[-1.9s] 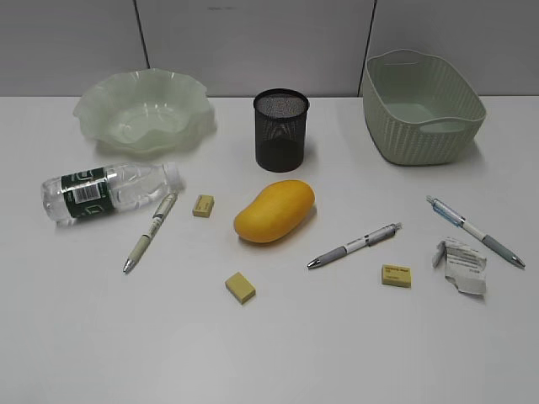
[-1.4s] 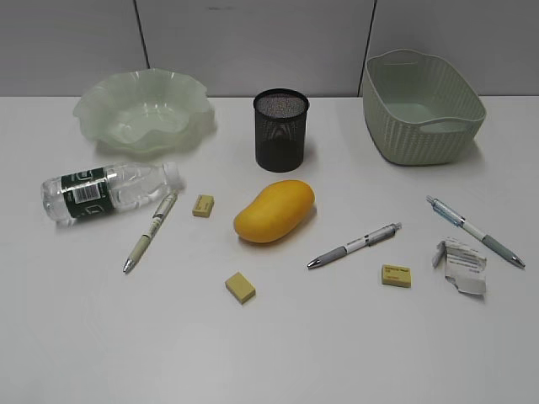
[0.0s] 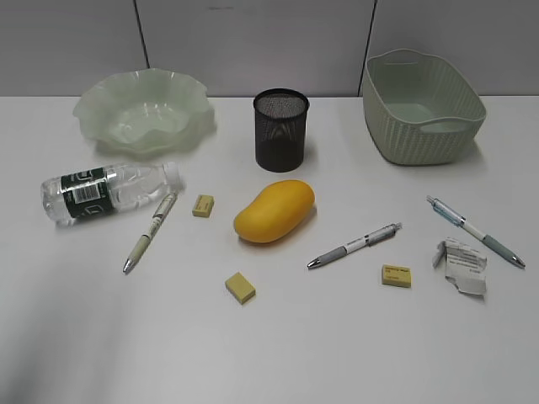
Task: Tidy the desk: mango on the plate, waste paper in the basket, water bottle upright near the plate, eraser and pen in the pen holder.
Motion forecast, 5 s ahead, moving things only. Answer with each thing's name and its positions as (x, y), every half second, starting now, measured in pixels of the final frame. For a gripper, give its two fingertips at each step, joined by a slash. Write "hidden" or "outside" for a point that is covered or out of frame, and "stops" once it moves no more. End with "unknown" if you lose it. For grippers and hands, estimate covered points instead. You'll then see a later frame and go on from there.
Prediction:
yellow mango: (275, 210) (275, 210) (275, 210) (275, 210) (275, 210) (277, 210) (278, 207) (280, 198) (268, 142) (225, 92) (190, 99)
robot's left gripper: outside (81, 132)/(127, 141) (184, 137)/(229, 160) (224, 173)/(261, 200) (233, 196)/(268, 223) (251, 203)/(284, 230) (255, 210)/(287, 235) (257, 212)/(286, 234) (253, 156)/(285, 177) (124, 62)/(162, 73) (103, 71)/(138, 78)

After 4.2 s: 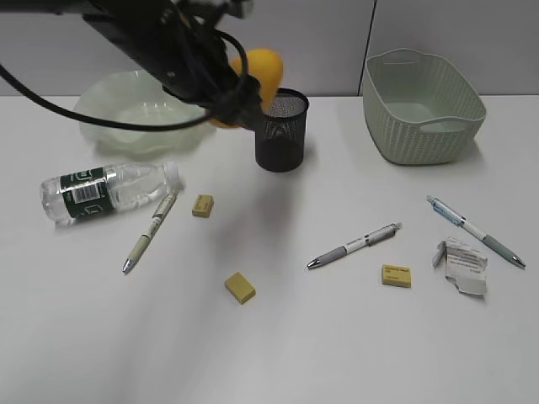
yellow mango: (246, 88) (211, 95) (176, 102) (141, 109) (141, 114) stops
robot's left gripper: (218, 103)/(253, 121) (95, 53)/(133, 62) (113, 86)/(147, 93) (119, 103)/(155, 110) (106, 79)/(143, 86) (77, 108)/(115, 112) (74, 148)/(114, 147) (106, 230)/(145, 245) (19, 242)/(59, 267) outside outside

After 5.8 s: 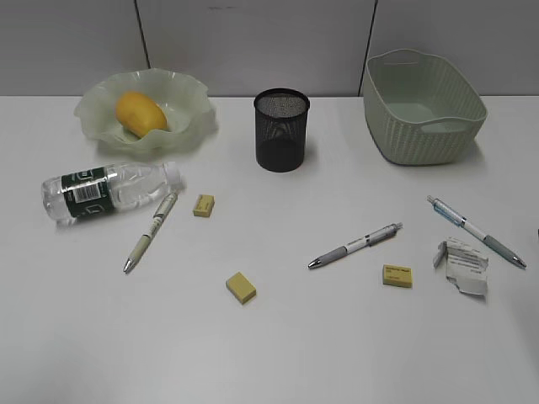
crumpled white paper: (462, 266) (462, 266) (462, 266) (464, 266) (480, 231) (457, 62) (427, 40) (424, 123) stops
robot's right gripper: outside (478, 224)/(530, 225) (454, 247)/(501, 239) (453, 264)/(472, 261) (473, 239)/(478, 238) (449, 50)/(454, 49) (423, 35)/(428, 33) (399, 76)/(438, 66) (421, 66)/(463, 62) (461, 144)/(507, 140) (497, 138)/outside

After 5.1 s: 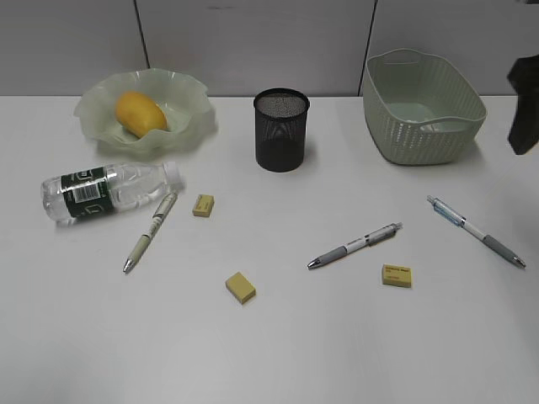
clear water bottle with green label: (109, 191) (109, 191) (109, 191) (109, 191) (109, 191) (109, 191) (109, 191) (109, 191) (109, 190) (107, 190) (96, 169)
robot's left gripper: outside outside outside outside (27, 148)/(67, 173) (70, 110)/(109, 129) (69, 147)/(101, 170) (92, 151)/(117, 176) (105, 166)/(124, 191) (107, 179)/(122, 202) (106, 177)/(121, 197)
robot's right gripper: (524, 144)/outside outside outside stops

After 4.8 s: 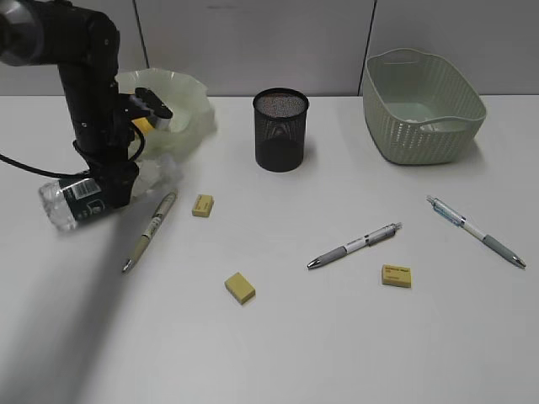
clear water bottle with green label: (106, 190) (86, 146) (66, 102) (48, 69) (41, 79) (38, 91) (54, 111) (72, 135) (83, 138) stops
robot's left gripper: (106, 180)/(120, 201) (100, 149)/(120, 169) (89, 95)/(117, 106) (32, 82)/(66, 84) outside/(38, 100) (21, 93)/(65, 88) (39, 106)/(80, 102) (58, 137)/(96, 133) (70, 136)/(107, 132) (67, 140)/(111, 136) (52, 147)/(98, 145)

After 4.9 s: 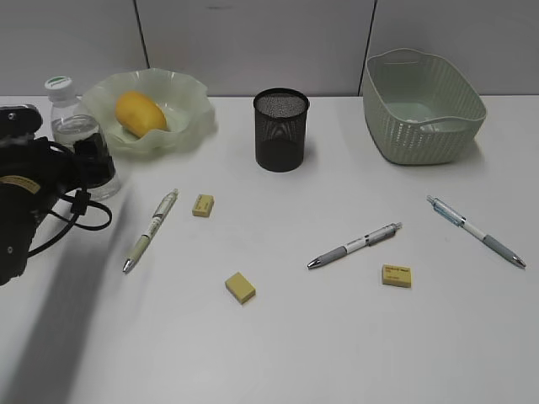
robot's left gripper: (53, 144)/(99, 141) (66, 166)/(112, 169) (13, 190)/(58, 202) outside outside outside stops
robot's right gripper: outside outside outside outside outside outside (514, 167)/outside (474, 193)/(504, 175) (464, 221)/(490, 202) (456, 231)/(478, 216) (459, 228)/(466, 224)

